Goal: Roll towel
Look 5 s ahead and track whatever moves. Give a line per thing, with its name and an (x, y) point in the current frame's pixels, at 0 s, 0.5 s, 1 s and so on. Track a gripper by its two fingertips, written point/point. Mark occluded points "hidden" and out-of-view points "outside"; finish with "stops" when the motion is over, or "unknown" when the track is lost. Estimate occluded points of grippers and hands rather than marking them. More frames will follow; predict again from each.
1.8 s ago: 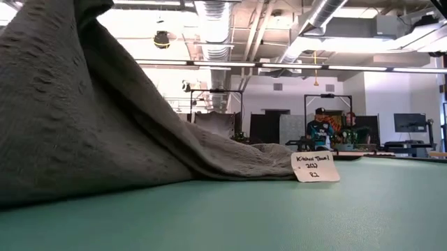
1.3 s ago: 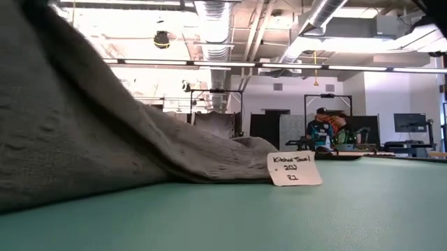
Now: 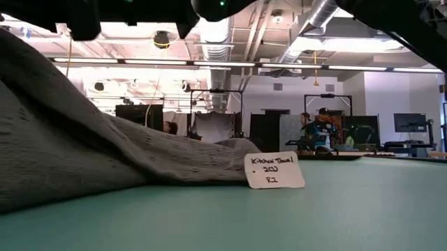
gray kitchen towel: (80, 145) (78, 151) (75, 157) (72, 162) (69, 168) (66, 173) stops
robot's right gripper: outside outside (20, 50)/(22, 47) (228, 150)/(196, 145) (266, 106)/(232, 90) (228, 112)/(208, 88) (238, 110)/(205, 81) (247, 181)/(199, 126) (215, 184)/(180, 129) (203, 173)/(174, 123) (188, 169)/(160, 119)

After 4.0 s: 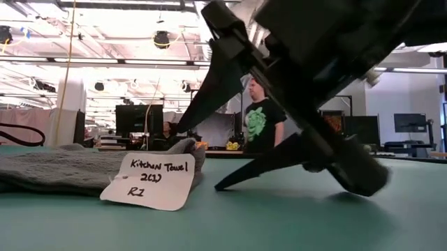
gray kitchen towel: (66, 172) (66, 172) (66, 172) (67, 172) (72, 169) (79, 151) (74, 127) (65, 120) (64, 131) (65, 145) (66, 153)
robot's right gripper: (215, 184)/(180, 129) (203, 173)/(174, 123) (188, 169)/(160, 119) (188, 173)/(160, 130) (173, 149)/(172, 146) (129, 79)/(129, 77) (116, 57)/(116, 56) (105, 75)/(105, 74) (108, 93)/(113, 87) (130, 26)/(132, 32) outside

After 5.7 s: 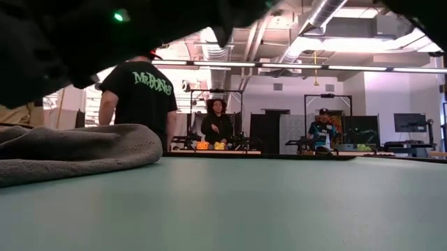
gray kitchen towel: (66, 153) (66, 153) (105, 178) (189, 195) (189, 195) (189, 195) (189, 195) (189, 195) (189, 195) (187, 194) (184, 193)
robot's left gripper: outside outside outside (81, 11)/(81, 11) (162, 82)/(156, 91) (158, 112)/(142, 124) (146, 127)/(136, 142) (151, 136)/(142, 151) (150, 148)/(150, 148) (130, 123)/(130, 123) (107, 122)/(105, 124)
robot's right gripper: outside outside (222, 216)/(222, 216) (371, 61)/(356, 61) outside outside outside stops

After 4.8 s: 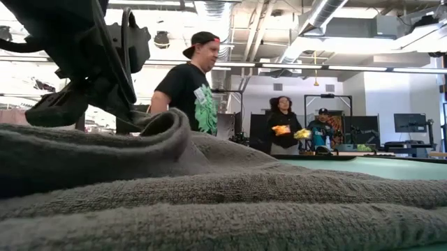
gray kitchen towel: (185, 193) (182, 193) (182, 193) (182, 193) (182, 193) (178, 190) (169, 186) (159, 188) (154, 188) stops
robot's left gripper: (129, 118)/(129, 118) (106, 136)/(99, 142) (85, 128)/(71, 139) (129, 105)/(112, 116) (158, 130)/(148, 146) (156, 134)/(155, 135) (105, 121)/(105, 121) (53, 146)/(38, 153) (43, 99)/outside outside outside

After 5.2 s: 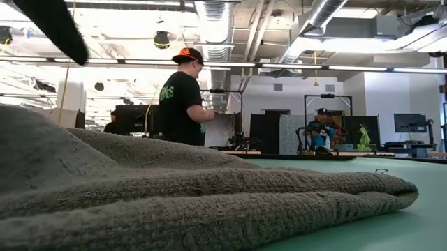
gray kitchen towel: (154, 188) (154, 188) (154, 190) (150, 187) (143, 164) (152, 156) (153, 151) (147, 148) (143, 146) (143, 146) (140, 145)
robot's left gripper: (78, 49)/outside (30, 100)/outside outside outside outside outside outside outside outside outside outside
robot's right gripper: outside outside outside outside outside outside outside/(390, 10) (400, 49)/(382, 52) (327, 134)/(321, 121) (379, 189)/(358, 169) outside/(393, 100)

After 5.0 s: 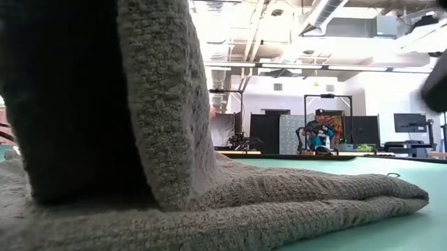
gray kitchen towel: (140, 145) (138, 145) (138, 145) (138, 145) (139, 145) (156, 145) (164, 145) (154, 153) (154, 152) (154, 150) (161, 153)
robot's right gripper: outside/(393, 100) (353, 167)/(306, 135) (351, 197)/(305, 160) (337, 196)/(306, 169) (341, 192)/(338, 189) (389, 186)/(386, 184) (399, 167)/(392, 162) outside/(438, 81) (373, 184)/(362, 171) (374, 188)/(361, 175) (351, 25)/(342, 23)

